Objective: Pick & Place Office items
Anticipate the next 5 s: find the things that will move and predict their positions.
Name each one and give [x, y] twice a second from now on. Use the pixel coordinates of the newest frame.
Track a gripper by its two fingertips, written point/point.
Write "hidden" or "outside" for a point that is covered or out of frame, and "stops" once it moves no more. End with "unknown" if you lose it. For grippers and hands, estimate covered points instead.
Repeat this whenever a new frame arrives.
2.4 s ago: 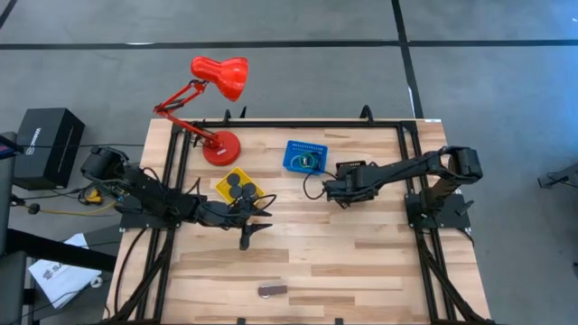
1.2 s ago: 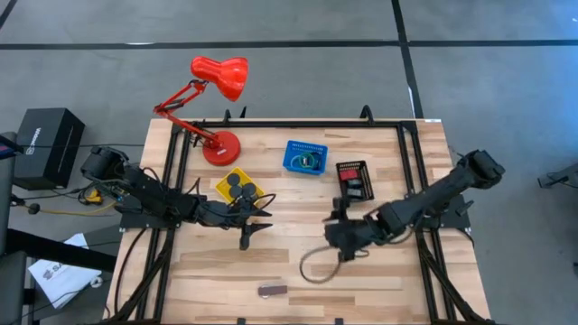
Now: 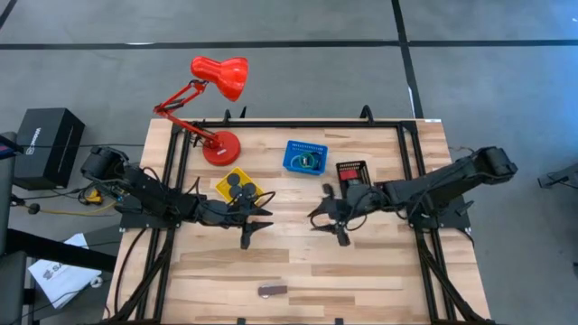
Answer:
robot's right gripper: [312, 229]/[309, 218] [293, 242]/[289, 230] [284, 259]/[280, 248] [285, 286]/[280, 275] [278, 297]/[277, 285] [279, 301]/[278, 289] [279, 295]/[279, 289] [284, 285]/[284, 278] [308, 262]/[308, 256] [307, 220]/[307, 214] [316, 173]/[317, 167]

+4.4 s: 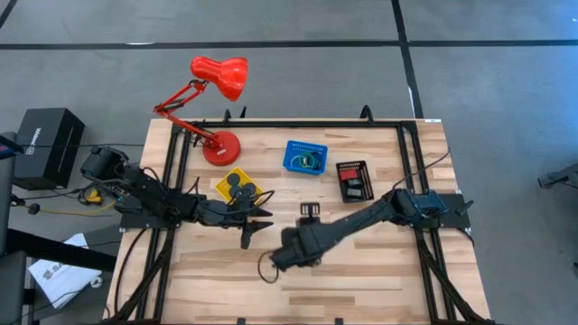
robot's left gripper: [272, 215]/[273, 223] [272, 216]/[273, 224] [270, 226]/[270, 234] [270, 227]/[270, 235] [270, 226]/[270, 234] [272, 216]/[273, 224] [272, 216]/[273, 224] [272, 216]/[273, 224] [272, 216]/[273, 224] [273, 214]/[273, 222] [264, 203]/[264, 212]
robot's right gripper: [309, 229]/[309, 222] [311, 181]/[312, 175] [319, 156]/[321, 150] [316, 151]/[319, 145] [311, 158]/[315, 149] [319, 171]/[324, 160] [313, 170]/[316, 158] [322, 182]/[320, 169] [327, 180]/[325, 167] [332, 173]/[332, 159] [344, 192]/[345, 178]

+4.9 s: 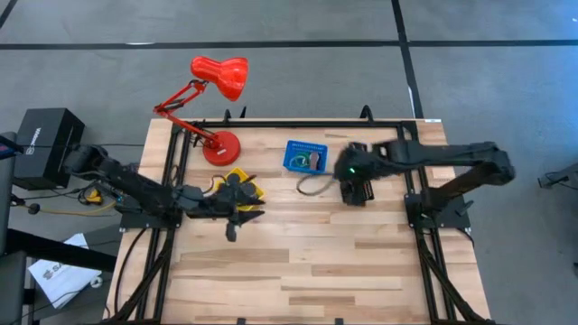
yellow basket with cylindrical containers: [239, 190] [239, 190] [239, 190] [239, 190] [242, 189] [247, 188] [247, 188] [249, 188] [254, 189] stops
robot's left gripper: [265, 203]/[265, 212] [253, 209]/[254, 215] [226, 224]/[226, 224] [219, 197]/[219, 197] [222, 188]/[222, 188] [227, 176]/[227, 176] [218, 179]/[218, 179] [229, 182]/[229, 182] [241, 180]/[241, 180] [237, 169]/[237, 169] [236, 169]/[236, 169]
robot's right gripper: [340, 184]/[341, 170] [337, 214]/[335, 200] [338, 214]/[338, 201] [336, 214]/[336, 200] [336, 214]/[336, 200] [336, 214]/[335, 200] [336, 214]/[335, 200] [336, 214]/[335, 200] [336, 214]/[335, 200] [336, 213]/[335, 199] [343, 202]/[342, 189]

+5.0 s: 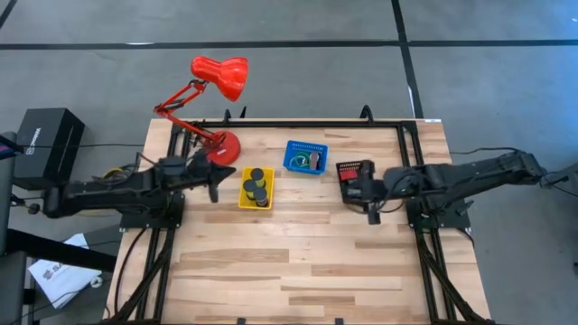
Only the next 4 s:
robot's left gripper: [236, 169]/[236, 169] [222, 162]/[222, 162] [212, 165]/[212, 165] [216, 168]/[216, 168] [221, 175]/[221, 175] [226, 179]/[226, 179] [229, 181]/[229, 181] stops
robot's right gripper: [343, 202]/[342, 189] [353, 188]/[354, 184] [364, 185]/[364, 184] stops

